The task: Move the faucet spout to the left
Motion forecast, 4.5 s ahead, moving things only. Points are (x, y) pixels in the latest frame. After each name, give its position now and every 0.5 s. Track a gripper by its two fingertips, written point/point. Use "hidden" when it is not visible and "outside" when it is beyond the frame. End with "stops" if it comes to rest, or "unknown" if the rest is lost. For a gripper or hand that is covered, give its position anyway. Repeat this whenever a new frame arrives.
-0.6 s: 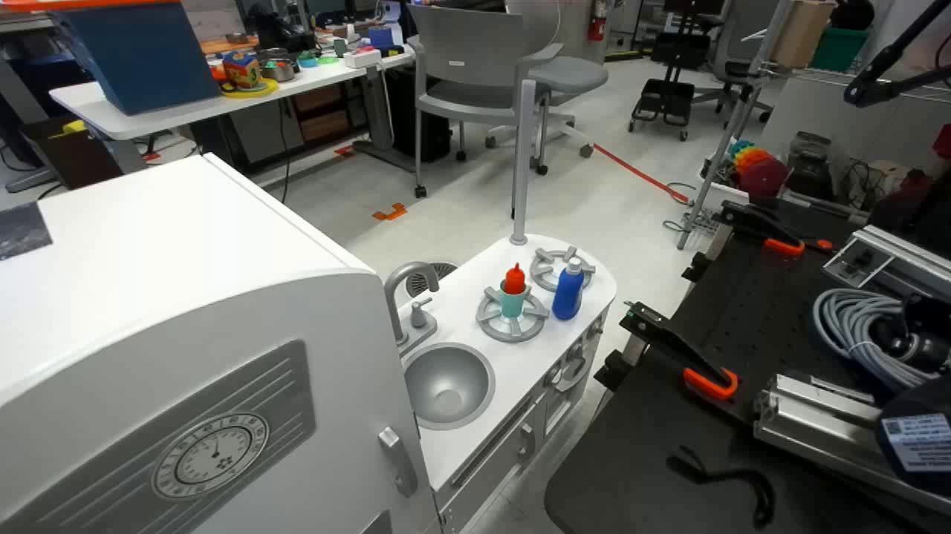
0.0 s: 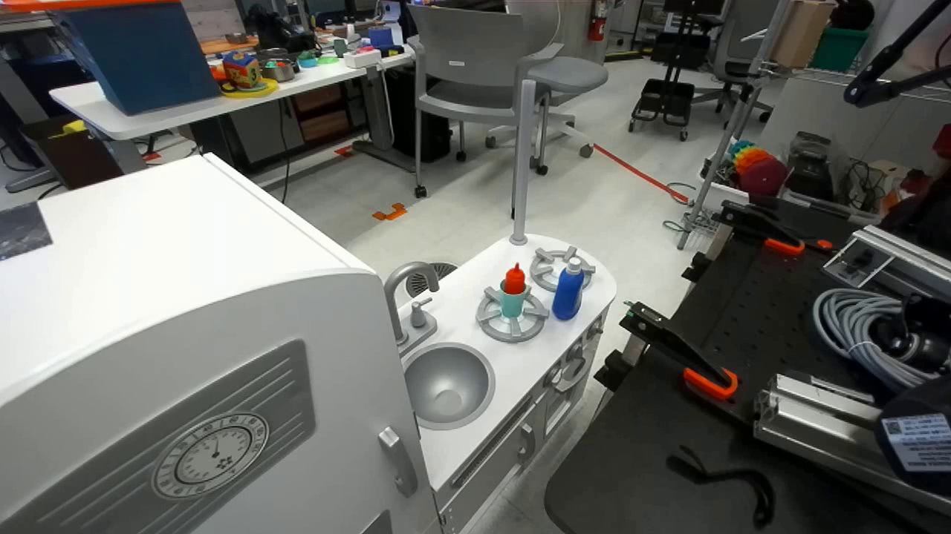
gray curved faucet spout: (404, 288) (404, 288) (404, 288) (404, 288) (404, 288) (404, 288) (406, 293) (406, 301) (405, 309) (401, 314)
gripper: outside outside/(670, 41) (591, 129)/(558, 174) (500, 208)/(473, 244) (450, 266)/(438, 306) (427, 277)/(426, 318) (422, 286)/(425, 327) (417, 311)/(415, 352) (412, 319)/(403, 359) (406, 329)/(383, 366)

